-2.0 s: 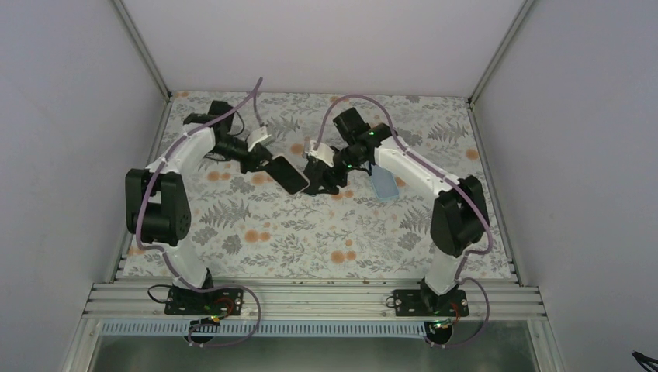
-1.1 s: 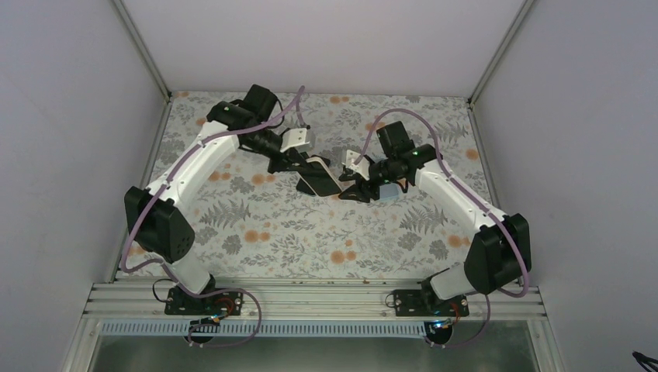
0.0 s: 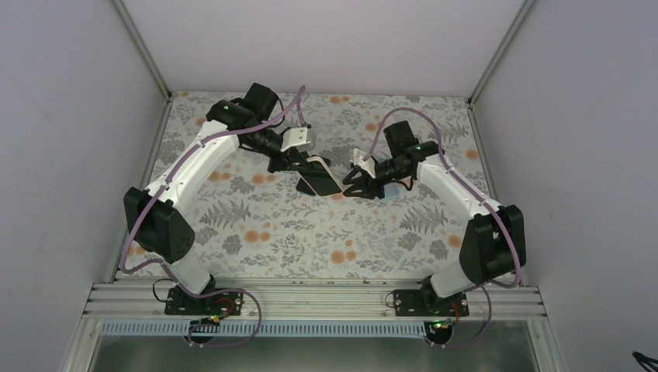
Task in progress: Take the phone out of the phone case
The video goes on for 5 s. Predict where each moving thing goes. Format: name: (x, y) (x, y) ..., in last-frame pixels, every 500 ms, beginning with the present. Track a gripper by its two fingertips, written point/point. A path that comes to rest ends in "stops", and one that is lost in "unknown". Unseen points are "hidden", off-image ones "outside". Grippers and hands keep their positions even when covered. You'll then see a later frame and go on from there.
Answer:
pink phone: (320, 176) (320, 175) (321, 175) (327, 182) (330, 177) (323, 179) (315, 181) (312, 171) (309, 159) (312, 145) (321, 129)
beige phone case: (320, 176) (320, 175) (321, 175) (327, 182) (330, 177) (323, 179) (315, 181) (312, 171) (309, 159) (312, 145) (321, 129)
robot's left gripper: (313, 166)/(312, 169) (313, 165)/(313, 168) (315, 165)/(314, 168) (325, 178)/(324, 181) (329, 171)/(328, 174) (328, 165)/(327, 168) (321, 164)/(320, 166) (322, 155)/(321, 158) (319, 133)/(318, 151) (293, 93)/(304, 128) (310, 116)/(324, 151)
robot's right gripper: (345, 194)/(345, 182) (344, 192)/(344, 184) (345, 189)/(345, 184) (351, 191)/(351, 188) (350, 189)/(351, 183) (342, 180)/(345, 172) (327, 188)/(328, 175) (321, 179)/(322, 175) (316, 167)/(317, 165) (326, 154)/(326, 153) (336, 133)/(336, 133)

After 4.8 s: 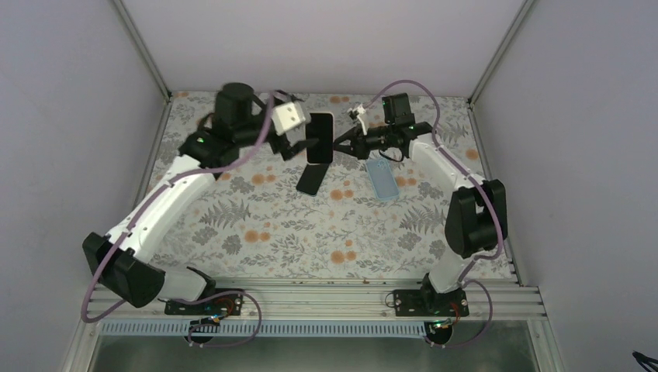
pink phone: (320, 138) (323, 112) (326, 100) (326, 101) (326, 99) (327, 102) (328, 103) (326, 103) (326, 100) stops
beige phone case: (320, 138) (323, 112) (326, 100) (326, 101) (326, 99) (327, 102) (328, 103) (326, 103) (326, 100) stops
robot's left gripper: (301, 102)/(316, 139) (320, 112)/(337, 144) (321, 107)/(340, 138) (314, 107)/(332, 138) (324, 121)/(337, 153) (318, 114)/(333, 144) (318, 111)/(333, 141) (315, 109)/(331, 138) (315, 108)/(330, 135) (313, 108)/(328, 134) (310, 106)/(325, 130)
robot's right gripper: (332, 146)/(333, 145) (336, 120)/(336, 119) (335, 119)/(336, 119) (336, 120)/(337, 120) (336, 119)/(337, 119) (337, 122)/(338, 122) (335, 124)/(335, 124) (333, 125)/(334, 125) (332, 122)/(333, 122) stops

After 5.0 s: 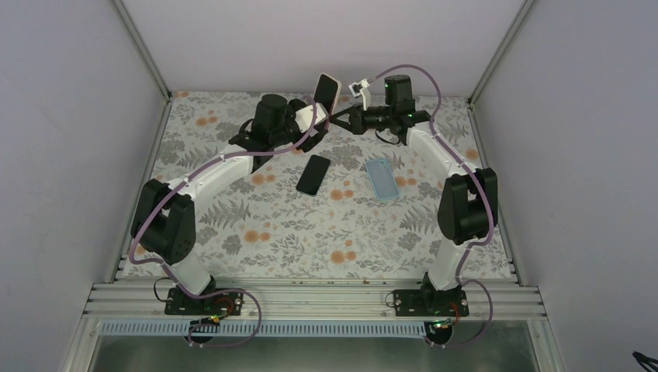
beige phone case: (325, 96) (325, 94) (325, 94) (324, 94) (323, 94) (323, 93) (323, 92) (324, 92) (325, 92) (326, 100) (325, 122)
robot's left gripper: (310, 106)/(325, 130) (307, 104)/(322, 127) (301, 102)/(319, 124) (299, 104)/(316, 125) (298, 102)/(315, 124) (296, 101)/(314, 122) (295, 100)/(313, 121) (293, 99)/(311, 120) (292, 98)/(311, 119) (292, 93)/(309, 113) (279, 66)/(301, 83)
robot's right gripper: (330, 120)/(331, 120) (329, 119)/(329, 118) (327, 118)/(328, 118) (325, 119)/(326, 119) (324, 118)/(325, 118) (324, 118)/(325, 117) (323, 117)/(324, 116) (322, 116)/(323, 115) (321, 116)/(322, 116) (321, 115)/(322, 114) (324, 139)/(325, 139)

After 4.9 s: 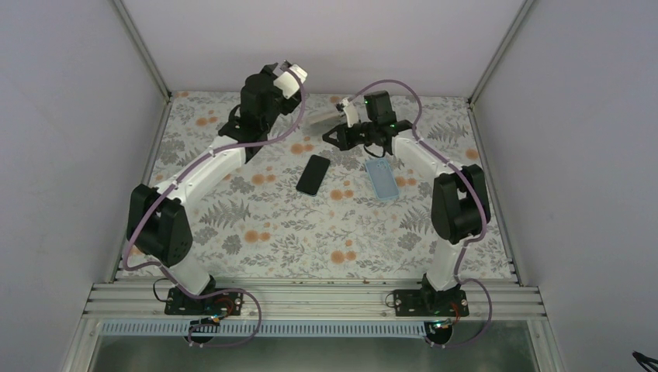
beige phone case: (325, 122) (322, 118) (323, 118) (324, 118) (326, 118) (327, 119) (328, 122) (330, 137) (340, 161) (356, 174) (354, 174)
light blue phone case: (382, 179) (382, 179) (382, 179) (382, 179) (382, 179) (382, 179) (382, 179) (382, 179) (385, 179) (391, 180) (396, 181)
robot's left gripper: (277, 65)/(299, 82) (268, 64)/(297, 87) (262, 90)/(288, 106) (269, 80)/(295, 91) (271, 101)/(295, 112) (281, 104)/(303, 115) (285, 105)/(306, 119) (290, 116)/(310, 131) (306, 133)/(322, 150) (324, 147)/(338, 164) (320, 146)/(335, 163)
robot's right gripper: (324, 138)/(324, 138) (327, 123)/(342, 115) (337, 124)/(343, 121) (348, 109)/(349, 108) (352, 116)/(355, 115) (350, 122)/(353, 120) (351, 125)/(351, 124) (344, 153)/(345, 153) (339, 186)/(353, 177) (339, 176)/(356, 158) (351, 190)/(368, 171)

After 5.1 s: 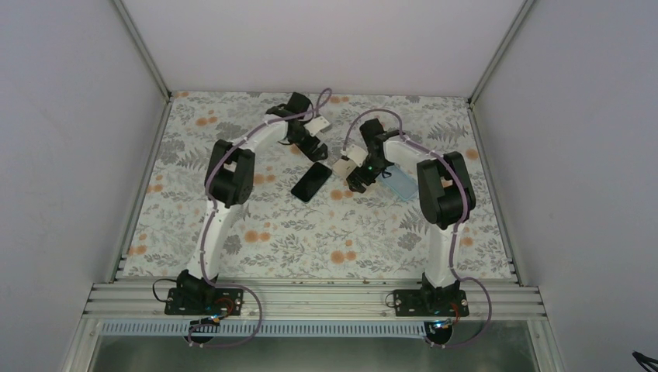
pink phone: hidden (344, 164) (341, 156) (341, 156) (342, 156) (345, 157) (364, 163) (373, 165) stops
beige phone case: (352, 173) (353, 162) (357, 157) (357, 157) (358, 158) (362, 159) (383, 156) (398, 160) stops
light blue phone case: (397, 181) (396, 176) (447, 135) stops
robot's left gripper: (311, 142)/(326, 157) (313, 131)/(324, 144) (301, 130)/(309, 137) (292, 127)/(306, 137) (289, 123)/(303, 134) (289, 126)/(303, 137) (288, 127)/(302, 137) (288, 125)/(302, 136) (300, 114)/(315, 129) (327, 119)/(343, 132) (339, 136)/(354, 148)
robot's right gripper: (351, 190)/(368, 171) (354, 173)/(361, 164) (353, 173)/(367, 158) (347, 136)/(348, 135) (340, 149)/(341, 149) (345, 157)/(346, 156) (376, 159)/(378, 159) (396, 161)/(397, 160) (399, 162)/(408, 158) (401, 189)/(403, 188) (399, 182)/(401, 181)

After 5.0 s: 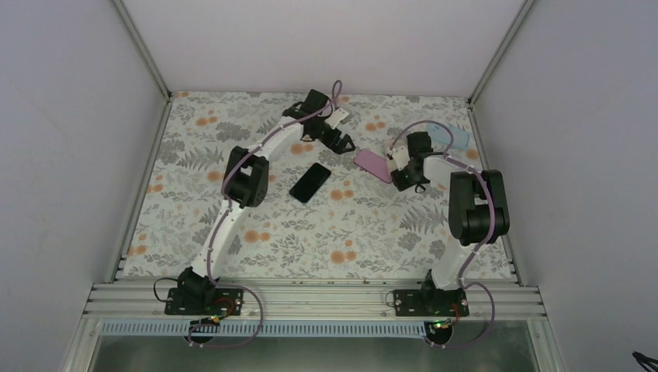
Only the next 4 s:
pink phone: (373, 165) (376, 158) (376, 158) (376, 158) (376, 158) (391, 171) stops
beige phone case: (398, 159) (386, 131) (387, 130) (379, 122) (373, 114) stops
robot's left gripper: (338, 136)/(354, 148) (337, 138)/(352, 149) (334, 133)/(351, 144) (345, 135)/(361, 146) (361, 149)/(373, 163) (376, 184)/(378, 199) (354, 173)/(361, 190) (271, 119)/(289, 145) (252, 123)/(272, 144)
robot's right gripper: (399, 181)/(401, 180) (398, 143)/(400, 142) (404, 156)/(405, 155) (398, 148)/(399, 148) (385, 135)/(387, 135) (384, 144)/(385, 144) (394, 137)/(407, 133) (407, 151)/(436, 139) (410, 159)/(442, 148)

